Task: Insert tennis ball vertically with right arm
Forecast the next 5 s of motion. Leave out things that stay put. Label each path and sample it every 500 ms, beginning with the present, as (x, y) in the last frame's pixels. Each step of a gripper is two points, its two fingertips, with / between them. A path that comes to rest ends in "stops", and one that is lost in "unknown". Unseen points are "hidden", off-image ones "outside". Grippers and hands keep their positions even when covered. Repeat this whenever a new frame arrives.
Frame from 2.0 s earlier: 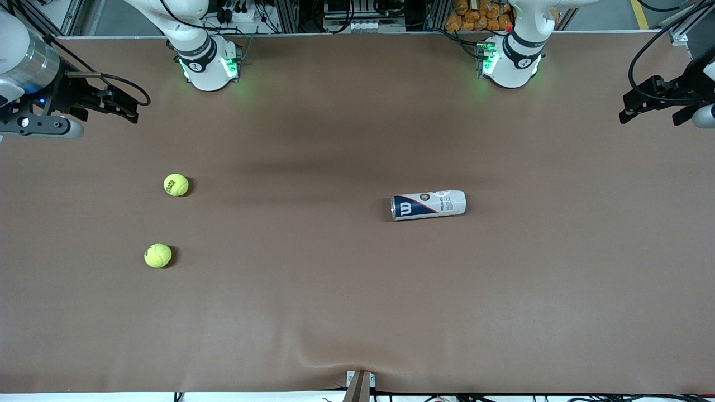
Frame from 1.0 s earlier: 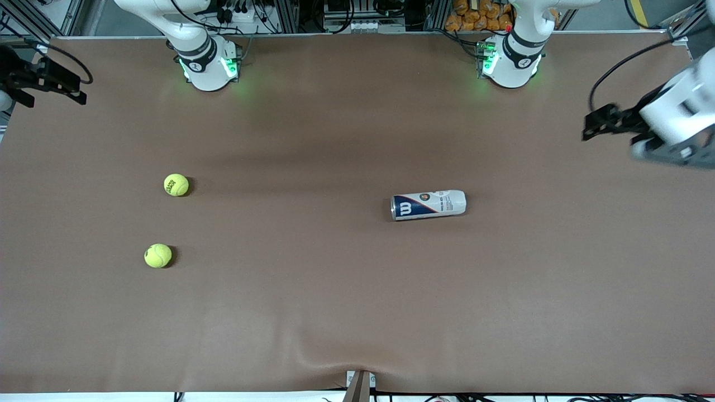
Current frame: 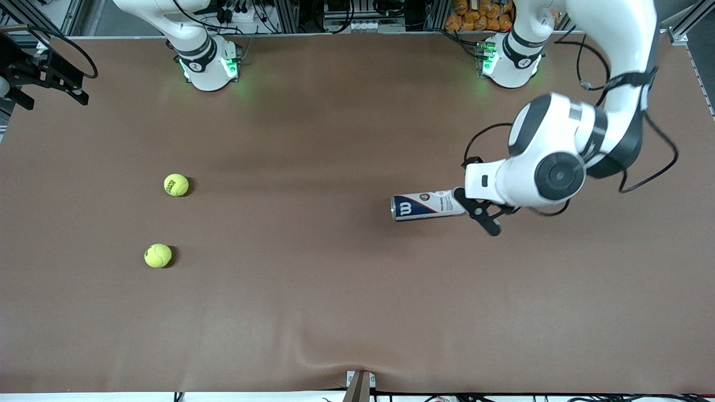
tennis ball can: (428, 204) (428, 204) (428, 204) (428, 204) (428, 204) (428, 204) (428, 209) (414, 212) (395, 215) (376, 219) (352, 211)
robot's left gripper: (468, 174)/(493, 200) (457, 192)/(467, 224) (433, 186)/(437, 216) (435, 185)/(439, 214) (433, 187)/(437, 216) (430, 191)/(434, 219) (430, 199)/(432, 217) (420, 207)/(423, 230) (401, 214)/(404, 237) (373, 212)/(377, 235) (349, 208)/(353, 231)

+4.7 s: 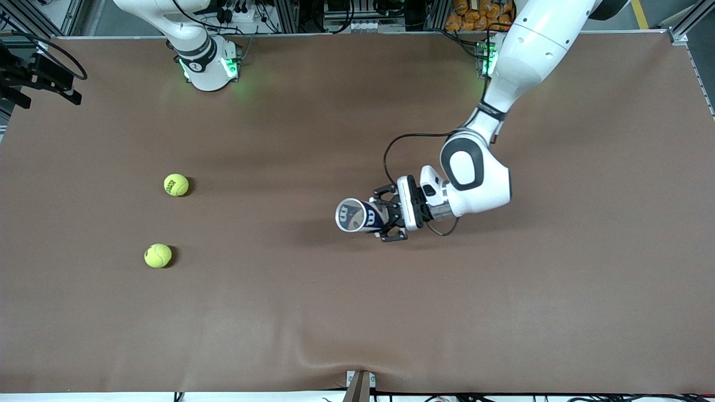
tennis ball can: (364, 217) (339, 206) (316, 191) (304, 181) (303, 179) stops
robot's left gripper: (363, 209)/(367, 232) (335, 205)/(339, 227) (304, 189)/(309, 209) (294, 176)/(298, 195) stops
robot's right gripper: (39, 106)/(84, 102) (38, 106)/(84, 102) (37, 106)/(82, 102) (32, 105)/(77, 102) (36, 112)/(79, 110) (45, 125)/(87, 124) (87, 155)/(121, 155) (127, 183)/(156, 184) (148, 186)/(175, 187) (161, 185)/(187, 186) (171, 183)/(190, 185)

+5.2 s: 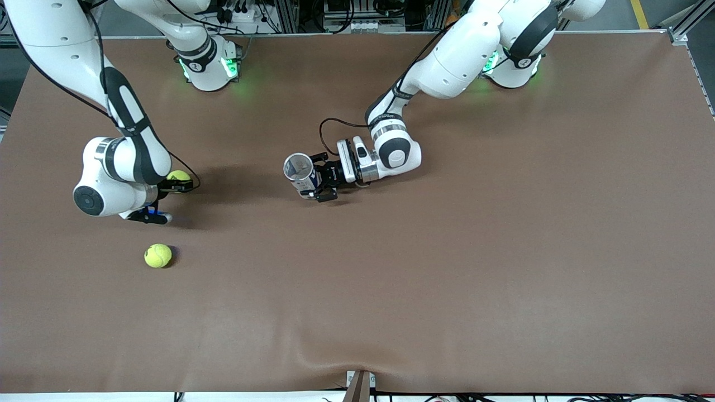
yellow tennis ball: (178, 182) (194, 193) (229, 186) (258, 169) (288, 152) (295, 156) (302, 173) stops
robot's right gripper: (175, 181)/(193, 183) (190, 192)/(210, 196) (226, 182)/(248, 189) (264, 148)/(287, 157) (280, 146)/(302, 156) (285, 148)/(307, 159) (284, 145)/(314, 161) (240, 156)/(270, 174) (162, 186)/(195, 199) (166, 208)/(197, 217) (166, 219)/(196, 227)

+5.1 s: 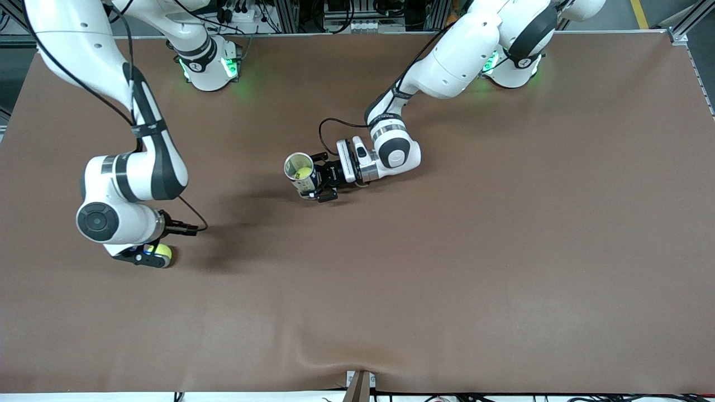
yellow tennis ball: (158, 256) (158, 256) (157, 256) (158, 255) (165, 251) (172, 248) (223, 199) (284, 163) (291, 160) (297, 159) (298, 166)
robot's right gripper: (161, 223)/(192, 229) (143, 236)/(174, 240) (143, 248)/(174, 250) (136, 255)/(166, 256) (149, 256)/(174, 256) (167, 250)/(187, 251) (218, 197)/(240, 202) (266, 159)/(287, 169) (279, 150)/(299, 161) (285, 147)/(305, 159) (280, 145)/(309, 163)

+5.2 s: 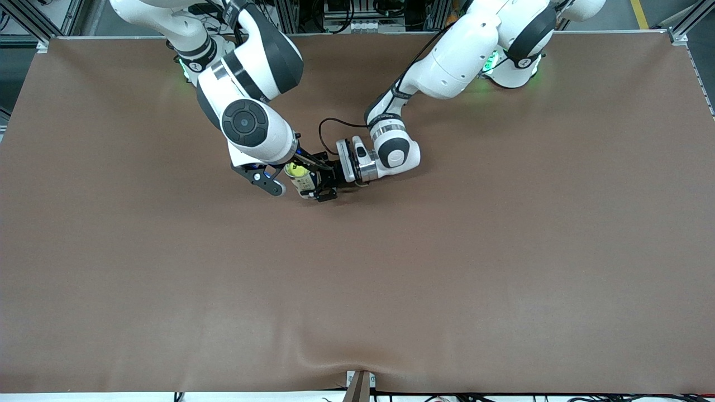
robot's left gripper: (295, 173)/(300, 194) (296, 170)/(302, 195) (302, 168)/(308, 194) (312, 165)/(319, 192) (327, 167)/(333, 194) (354, 175)/(357, 203) (396, 175)/(394, 203) (423, 178)/(420, 206) (432, 180)/(428, 210) (494, 191)/(491, 225) (543, 187)/(550, 221)
robot's right gripper: (280, 146)/(309, 164) (254, 139)/(285, 160) (191, 129)/(227, 145) (128, 117)/(170, 125) (59, 97)/(105, 98) (28, 78)/(75, 75) (40, 83)/(85, 82) (40, 97)/(85, 96) (42, 104)/(86, 103) (39, 115)/(85, 112) (45, 120)/(90, 116)

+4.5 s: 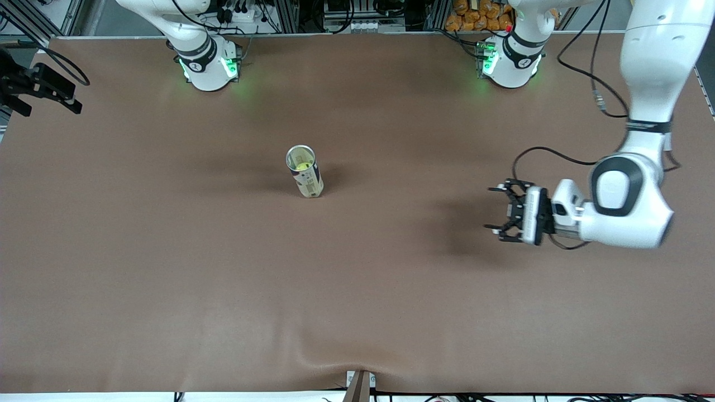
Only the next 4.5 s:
robot's left gripper: (490, 191)/(487, 224) (540, 188)/(546, 222) (566, 171)/(588, 200) (597, 109)/(635, 128) (628, 70)/(671, 80) (646, 86)/(696, 90) (639, 100)/(688, 106) (636, 128)/(685, 128) (633, 134)/(682, 134) (626, 134)/(675, 134)

